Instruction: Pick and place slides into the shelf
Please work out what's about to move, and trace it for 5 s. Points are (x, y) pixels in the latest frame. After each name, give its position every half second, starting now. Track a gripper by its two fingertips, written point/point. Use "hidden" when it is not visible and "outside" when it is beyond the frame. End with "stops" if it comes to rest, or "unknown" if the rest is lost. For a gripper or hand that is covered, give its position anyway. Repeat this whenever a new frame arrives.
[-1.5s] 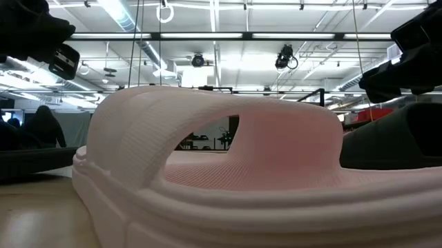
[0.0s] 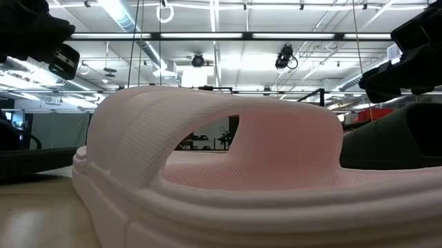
robot's left gripper: (73, 30)/(68, 26) (73, 30)/(68, 26) (74, 24)/(70, 21) (94, 2)/(93, 1) outside outside outside (134, 1)/outside (144, 21)/(143, 16) (153, 45)/(152, 40) (154, 81)/(153, 78)
robot's right gripper: (371, 83)/(360, 87) (370, 83)/(360, 87) (371, 83)/(360, 87) (371, 83)/(360, 87) (368, 73)/(357, 77) (368, 72)/(357, 76) (363, 17)/(353, 23) outside (290, 44)/(288, 50) (318, 92)/(323, 90) (312, 90)/(318, 89)

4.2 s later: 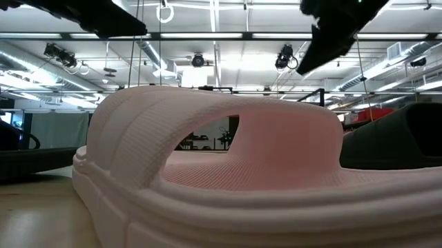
black slide sandal: hidden hidden hidden hidden hidden (190, 48) (191, 73) (193, 94) (193, 97) (192, 97) (188, 94)
robot's left gripper: (148, 32)/(147, 27) (158, 44)/(157, 39) (146, 115)/(145, 117) (143, 137)/(144, 144) (180, 81)/(180, 81) (206, 45)/(206, 45) (201, 70)/(201, 71) (201, 94)/(201, 94) (196, 95)/(196, 95) (195, 94)/(195, 95) (193, 90)/(194, 90)
robot's right gripper: (299, 74)/(302, 75) (316, 92)/(322, 90) (310, 89)/(316, 88) (310, 89)/(316, 88) (309, 88)/(315, 87) (306, 86)/(313, 84) (305, 83)/(311, 81) stops

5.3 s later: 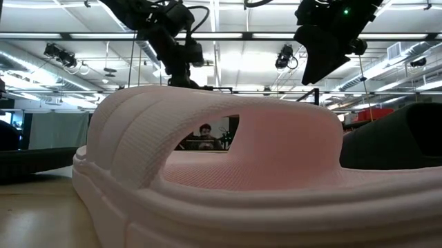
black slide sandal: (33, 163) (33, 163) (33, 163) (33, 163) (33, 163) (33, 163) (34, 157) (35, 154) (35, 152) stops
robot's left gripper: (192, 89)/(192, 89) (187, 92)/(187, 93) (187, 89)/(188, 96) (193, 70)/(194, 79) (150, 46)/(145, 46) outside outside outside (17, 87)/outside (10, 71)/outside outside
robot's right gripper: (304, 83)/(311, 81) (304, 83)/(311, 81) (304, 83)/(311, 81) (304, 83)/(311, 81) (308, 91)/(315, 89) (320, 125)/(326, 121) (325, 137)/(331, 133) stops

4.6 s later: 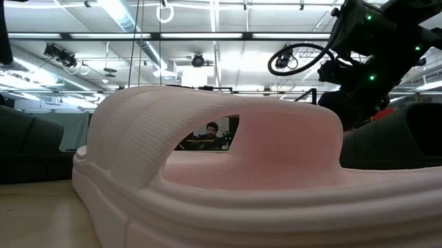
pink slide sandal: (262, 175) (262, 175) (262, 175) (278, 177) stops
black slide sandal: (35, 149) (35, 149) (41, 143) (184, 10) (221, 30) (217, 85) (212, 90) (212, 94) (213, 96) (213, 96) (209, 95)
robot's left gripper: (6, 62)/outside outside (33, 121)/(28, 124) outside (216, 29)/(217, 30) (214, 77)/(215, 78) (209, 83)/(209, 83) (207, 81)/(210, 86) (209, 83)/(215, 90) (205, 84)/(210, 91) (194, 84)/(198, 91)

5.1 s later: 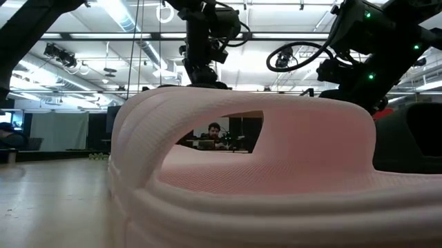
black slide sandal: (399, 146) (399, 146) (399, 146) (399, 146) (399, 146) (399, 146) (392, 147) (323, 57) (279, 20) (279, 65) (282, 90)
robot's left gripper: (193, 84)/(197, 91) (198, 76)/(202, 83) (215, 27)/(220, 31) outside (211, 1)/(212, 0) (212, 12)/(213, 12) (211, 12)/(214, 12) outside outside outside outside
robot's right gripper: (322, 138)/(329, 134) (322, 138)/(329, 134) (318, 136)/(324, 132) (342, 44)/(331, 60) outside outside/(408, 105) (397, 129)/(376, 120) (347, 16)/(345, 16) outside (271, 57)/(271, 56) (273, 78)/(273, 77)

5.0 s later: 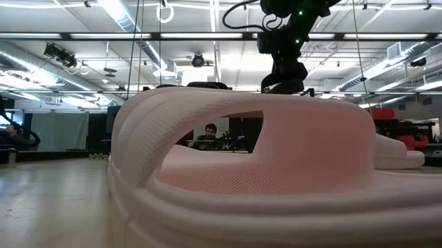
black slide sandal: (282, 90) (281, 94) (283, 96) (282, 96) (281, 95) (267, 86) (272, 91) (277, 91) (280, 94) stops
robot's right gripper: (273, 78)/(273, 77) (272, 85)/(272, 84) (276, 89)/(276, 85) (270, 88)/(269, 83) (267, 84)/(267, 83) (257, 77)/(257, 77) (268, 81)/(268, 81) (272, 82)/(272, 82) (270, 81)/(270, 81) (272, 85)/(271, 84) (271, 80)/(270, 78)

